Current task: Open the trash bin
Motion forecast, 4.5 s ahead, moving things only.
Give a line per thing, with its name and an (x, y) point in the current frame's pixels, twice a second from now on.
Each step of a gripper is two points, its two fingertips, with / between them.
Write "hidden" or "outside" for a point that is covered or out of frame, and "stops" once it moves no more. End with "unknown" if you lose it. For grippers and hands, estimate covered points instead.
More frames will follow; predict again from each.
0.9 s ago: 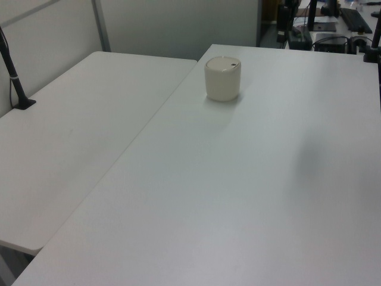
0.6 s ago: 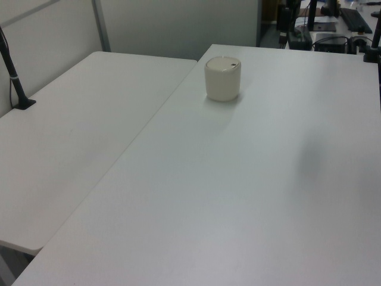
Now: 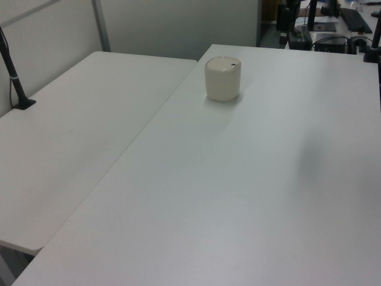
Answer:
cream trash bin lid: (223, 63) (223, 63) (223, 63) (223, 63) (223, 63) (223, 64) (222, 63) (218, 54) (213, 49) (213, 49)
gripper: (290, 32)/(283, 43) (277, 33)/(272, 44) (242, 32)/(238, 33) (234, 38)/(233, 38) (232, 56)/(231, 56) (231, 64)/(231, 64) (231, 64)/(231, 64) (233, 41)/(232, 41) (247, 31)/(247, 31) (273, 40)/(260, 43)

